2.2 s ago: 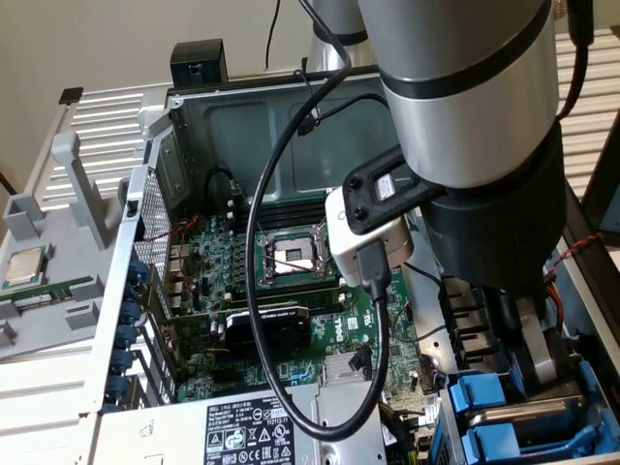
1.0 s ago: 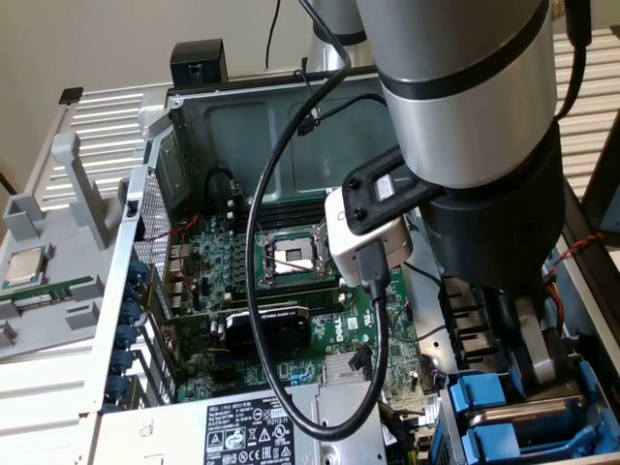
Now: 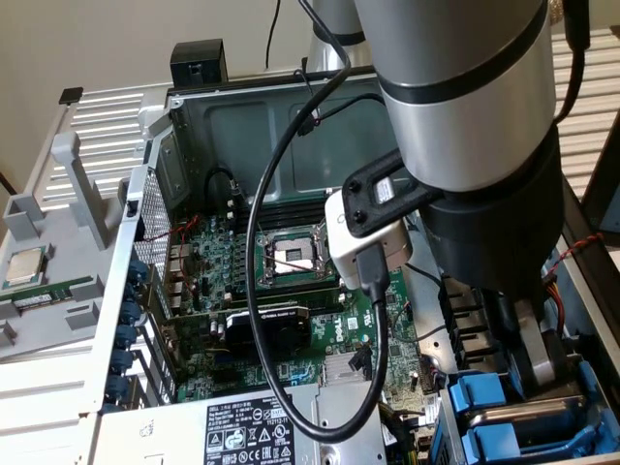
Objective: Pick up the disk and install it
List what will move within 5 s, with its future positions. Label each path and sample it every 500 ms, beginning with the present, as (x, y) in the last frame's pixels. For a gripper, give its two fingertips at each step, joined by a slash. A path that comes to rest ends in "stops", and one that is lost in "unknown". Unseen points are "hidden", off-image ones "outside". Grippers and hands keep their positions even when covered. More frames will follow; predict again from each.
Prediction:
black two-finger gripper: (529, 397)/(520, 386) (529, 398)/(520, 386) (529, 398)/(520, 387) (529, 399)/(521, 387) (530, 399)/(521, 388) (530, 400)/(521, 388) (531, 400)/(522, 388) (532, 400)/(523, 388) (534, 398)/(525, 386) (536, 393)/(527, 381) (544, 379)/(535, 368)

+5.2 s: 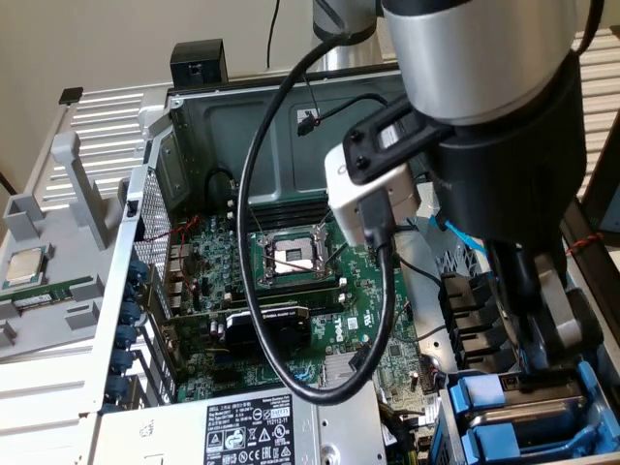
black two-finger gripper: (547, 374)/(538, 362) (551, 369)/(541, 358) (555, 365)/(545, 353) (558, 362)/(548, 350) (560, 359)/(550, 348) (563, 357)/(553, 345) (567, 354)/(556, 343) (569, 351)/(559, 339) (573, 347)/(562, 336) (577, 344)/(567, 332) (586, 338)/(575, 327)

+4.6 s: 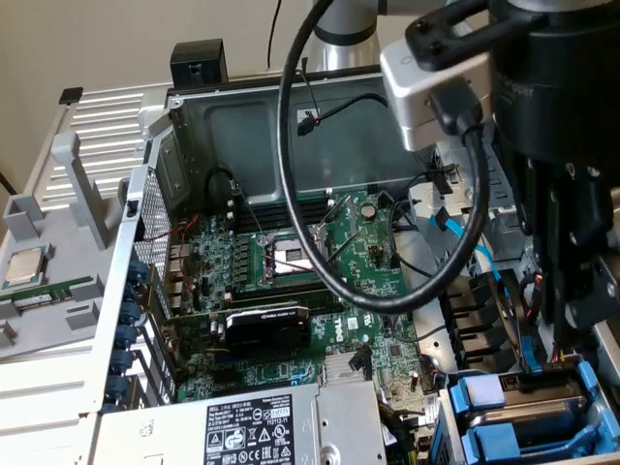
black two-finger gripper: (578, 343)/(568, 331) (588, 337)/(577, 325) (582, 327)/(572, 315) (580, 319)/(569, 308) (579, 314)/(569, 302) (580, 314)/(570, 302) (581, 314)/(571, 302) (579, 312)/(565, 293) (578, 311)/(562, 288) (576, 310)/(560, 285) (564, 311)/(548, 283)

